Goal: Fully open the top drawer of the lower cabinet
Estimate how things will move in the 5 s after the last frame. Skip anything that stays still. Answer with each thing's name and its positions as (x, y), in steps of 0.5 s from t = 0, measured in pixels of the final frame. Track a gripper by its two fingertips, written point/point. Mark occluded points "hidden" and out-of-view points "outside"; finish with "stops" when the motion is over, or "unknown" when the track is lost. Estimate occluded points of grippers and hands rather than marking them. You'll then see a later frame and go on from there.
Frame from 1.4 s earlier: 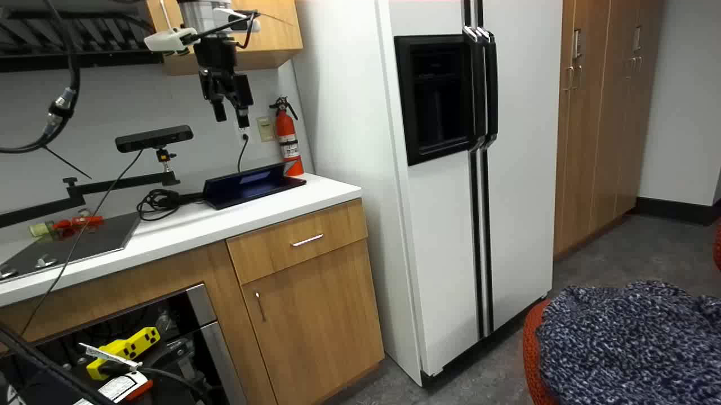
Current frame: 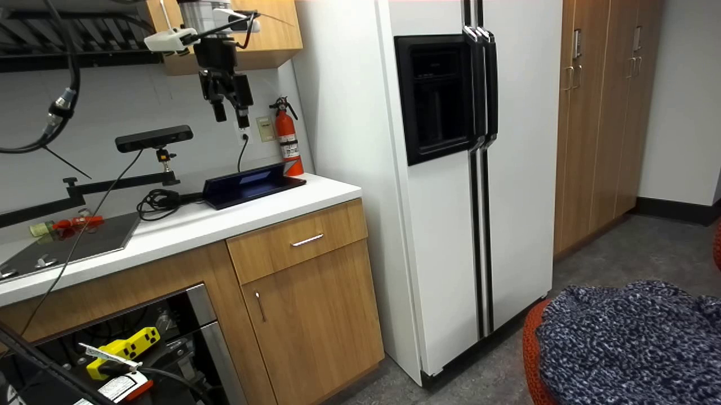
gripper: (245, 126)/(225, 121) (246, 126)/(226, 121) (250, 125)/(228, 123) (250, 125)/(228, 123) (270, 129)/(247, 129) (296, 155)/(273, 154) (297, 168)/(275, 166) (294, 179)/(271, 176) (298, 197)/(276, 193) (307, 211)/(286, 203) (310, 225)/(289, 215)

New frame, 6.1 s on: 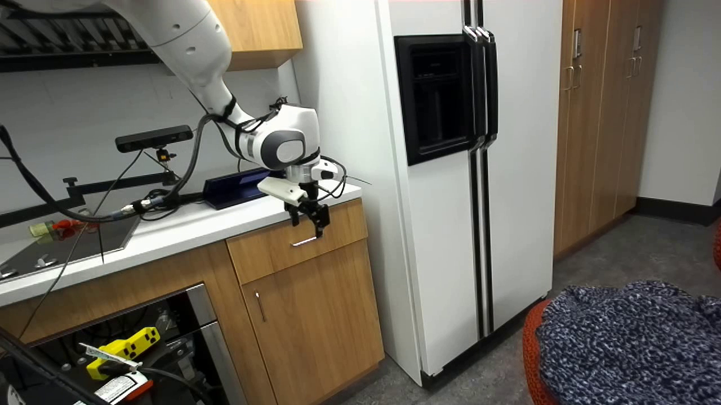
gripper: (319, 235)/(297, 225) (320, 244)/(300, 231) (327, 250)/(308, 236) (330, 255)/(311, 240) (335, 255)/(316, 241) (345, 258)/(325, 245) (348, 259)/(327, 246) (337, 256)/(315, 243) (305, 242)/(282, 230) (269, 231)/(244, 223) (257, 239)/(233, 231)

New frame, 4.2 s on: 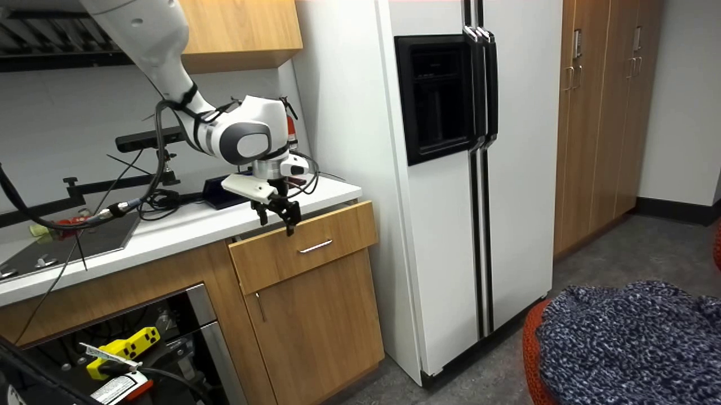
gripper: (290, 234)/(266, 224) (260, 235)/(235, 228) (258, 240)/(234, 233) (266, 240)/(242, 234) (344, 225)/(318, 221) (356, 212)/(331, 208) (349, 222)/(325, 216) (345, 219)/(321, 212) (344, 224)/(321, 218) (354, 226)/(329, 223) (369, 221)/(343, 223)

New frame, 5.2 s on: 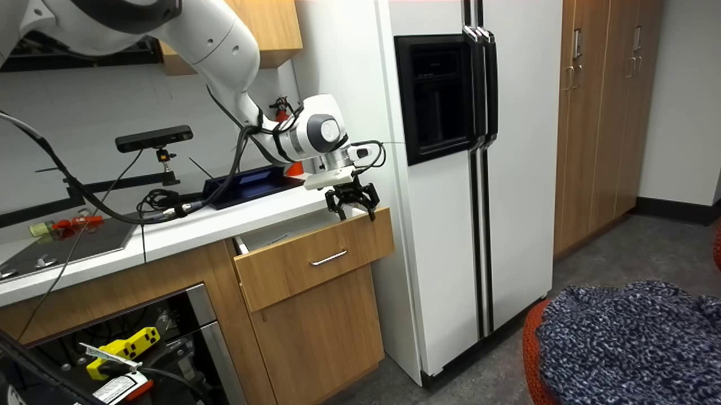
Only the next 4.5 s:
wooden drawer with metal handle: (315, 254) (321, 261) (327, 267) (331, 271) stops
gripper: (373, 220)/(347, 223) (371, 233)/(343, 237) (372, 243)/(344, 248) (371, 242)/(343, 250) (368, 242)/(341, 251) (368, 242)/(340, 250) (371, 239)/(341, 246) (370, 234)/(339, 241) (365, 232)/(333, 238) (365, 231)/(333, 238)

